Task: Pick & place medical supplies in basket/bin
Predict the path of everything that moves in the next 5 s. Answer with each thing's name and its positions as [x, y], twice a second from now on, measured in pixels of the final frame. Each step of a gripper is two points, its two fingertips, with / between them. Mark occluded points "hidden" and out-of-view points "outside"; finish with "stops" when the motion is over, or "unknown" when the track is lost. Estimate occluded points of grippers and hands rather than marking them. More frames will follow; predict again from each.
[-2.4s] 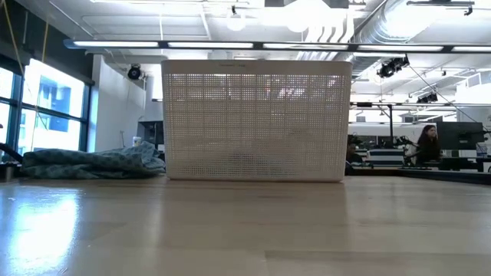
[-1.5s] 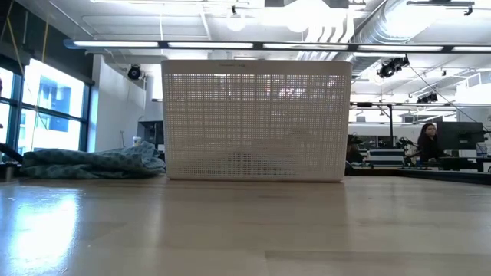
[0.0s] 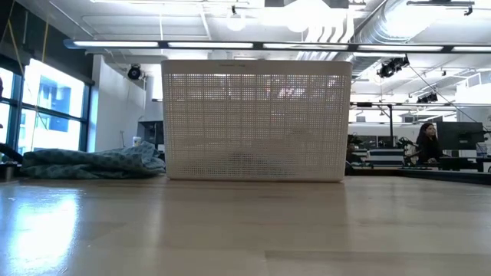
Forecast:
orange pill bottle: hidden hidden [466, 8] [298, 6] hidden hidden hidden hidden hidden hidden hidden
robot's right gripper: outside outside outside/[470, 9] outside/[299, 3] [281, 77]/[289, 81] [294, 116]/[302, 118] [293, 129]/[302, 131] [293, 144]/[302, 145] [297, 151]/[306, 152] [296, 144]/[306, 145] [289, 100]/[301, 105]

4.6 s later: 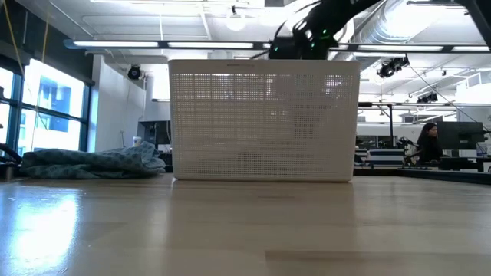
robot's right gripper: [296, 136]/[306, 137] [285, 87]/[296, 94] [291, 31]/[303, 45] outside/[336, 8] outside outside outside outside outside outside outside

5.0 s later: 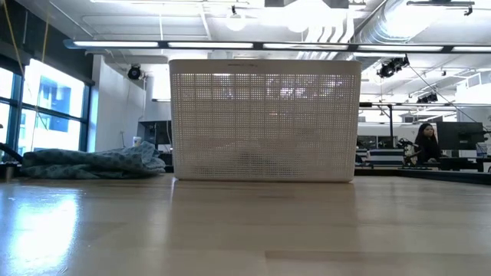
robot's left gripper: outside outside outside outside outside [213, 7]/outside [210, 15]/[215, 2] stops
robot's right gripper: outside outside outside outside [286, 29]/[293, 37] [281, 86]/[290, 91] [297, 97]/[307, 101] [300, 111]/[311, 114] [287, 98]/[297, 101] [290, 114]/[300, 118] [285, 132]/[294, 135]

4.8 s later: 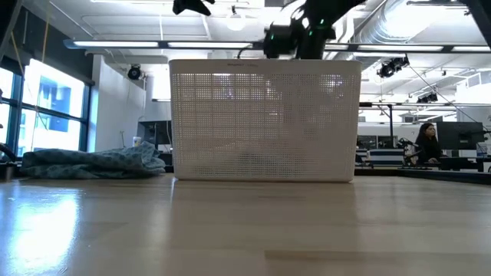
robot's left gripper: [210, 14]/[215, 1] [209, 15]/[214, 2] [209, 15]/[214, 2] [209, 15]/[214, 2] [209, 15]/[214, 2] [208, 16]/[213, 5] [207, 18]/[212, 6] [205, 19]/[209, 7] [208, 17]/[212, 5] outside outside
robot's right gripper: [287, 121]/[296, 125] [282, 135]/[291, 138] [281, 144]/[291, 146] [281, 150]/[292, 152] [277, 147]/[292, 151] [274, 125]/[290, 131] [272, 106]/[287, 114] [261, 95]/[276, 106] [266, 52]/[279, 67] [308, 0]/[313, 12] outside

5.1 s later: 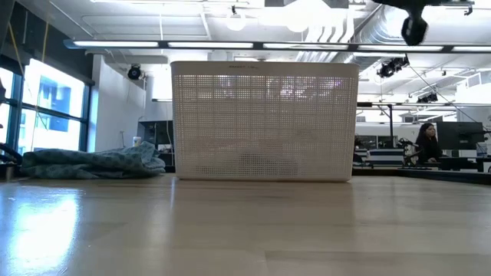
robot's left gripper: outside outside outside outside outside outside outside outside outside outside [120, 2]/outside
robot's right gripper: outside [387, 16]/[387, 16] [390, 27]/[390, 27] [388, 35]/[388, 35] [386, 50]/[386, 50] [382, 61]/[382, 61] [387, 61]/[387, 61] stops

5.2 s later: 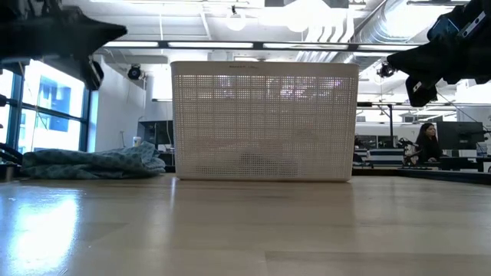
robot's left gripper: [126, 29]/[125, 26] [128, 63]/[127, 61] [129, 73]/[127, 71] [132, 76]/[128, 72] stops

